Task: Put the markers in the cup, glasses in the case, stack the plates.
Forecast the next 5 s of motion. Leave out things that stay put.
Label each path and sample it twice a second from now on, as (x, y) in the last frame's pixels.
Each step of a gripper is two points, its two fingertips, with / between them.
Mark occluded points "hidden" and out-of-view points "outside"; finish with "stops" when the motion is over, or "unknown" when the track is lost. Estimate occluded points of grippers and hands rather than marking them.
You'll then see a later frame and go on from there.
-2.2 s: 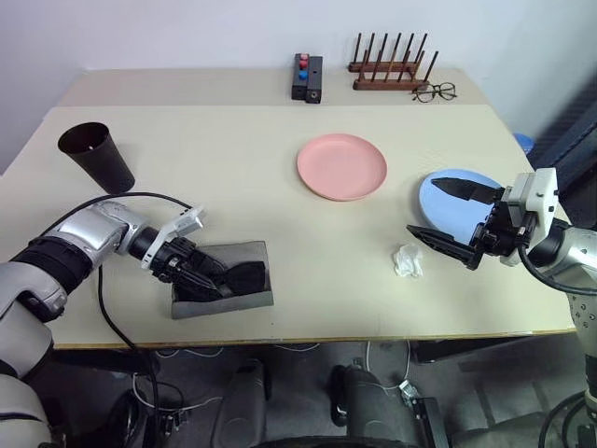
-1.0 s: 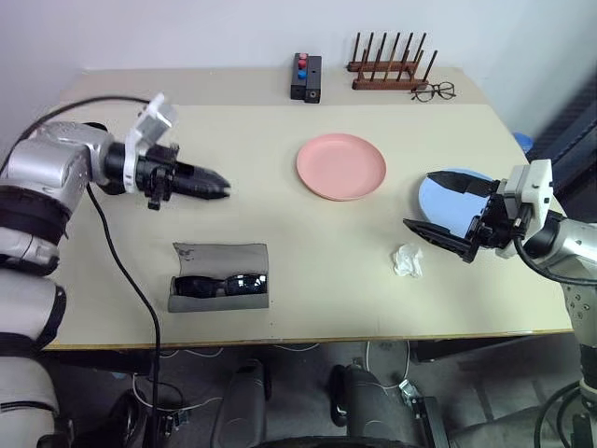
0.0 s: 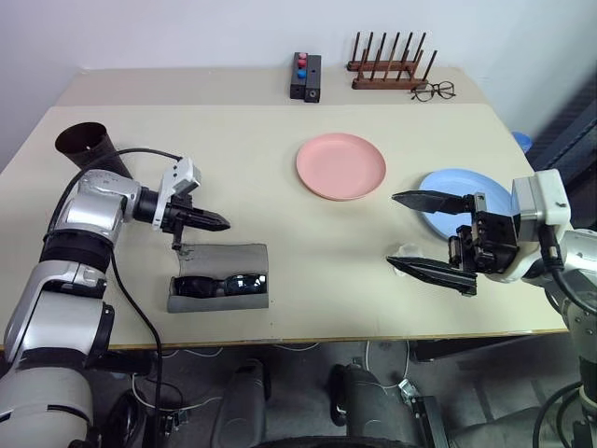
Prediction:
gray glasses case: (219, 277) (216, 287) (213, 294) stops
blue plate: (468, 207) (468, 207) (468, 207) (468, 207) (468, 207) (468, 207) (468, 207) (468, 207) (468, 207) (469, 206) (466, 194)
left gripper: (229, 227)/(230, 224) (223, 261)/(224, 258) (216, 281)/(218, 277) (214, 294)/(216, 290) (223, 280)/(224, 276) (238, 206)/(239, 202) (246, 183)/(245, 172) (246, 187)/(244, 165) (246, 193)/(243, 162) stops
right gripper: (386, 258)/(392, 197) (382, 257)/(389, 196) (378, 257)/(385, 197) (376, 254)/(383, 196) (375, 249)/(383, 191) (376, 229)/(391, 178) (387, 222)/(409, 180) (400, 233)/(425, 198) (408, 246)/(436, 216) (436, 227)/(462, 210) (439, 221)/(448, 214)

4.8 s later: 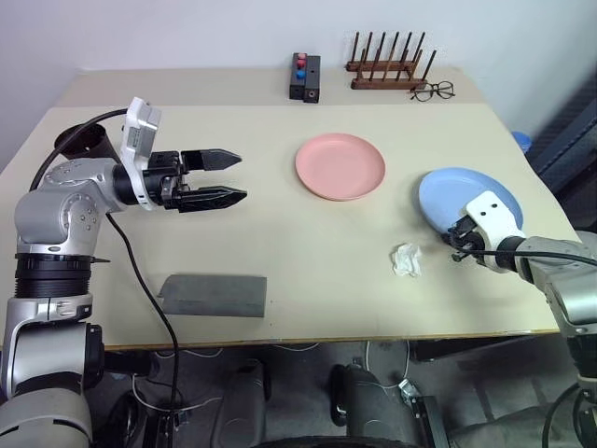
blue plate: (470, 205) (460, 177) (352, 142) (331, 159) (340, 168) stops
crumpled white tissue: (407, 260) (407, 260) (407, 260) (407, 260) (407, 260) (407, 260) (407, 260) (402, 255) (382, 184) (359, 159) (353, 174)
left gripper: (247, 193)/(243, 160) (245, 191)/(240, 157) (221, 179)/(206, 147) (210, 180)/(188, 149) (215, 178)/(193, 148) (229, 188)/(211, 157) (232, 184)/(215, 154) (232, 183)/(213, 153) (231, 175)/(213, 145) (227, 170)/(205, 143) (233, 190)/(209, 164)
right gripper: (443, 236)/(451, 229) (434, 199)/(442, 193) (333, 172)/(340, 165) (312, 189)/(316, 183) (311, 198)/(333, 163) (388, 245)/(409, 214) (396, 273)/(418, 243) (397, 259)/(407, 245) (379, 185)/(386, 178) (349, 156)/(369, 140) (358, 202)/(379, 170)

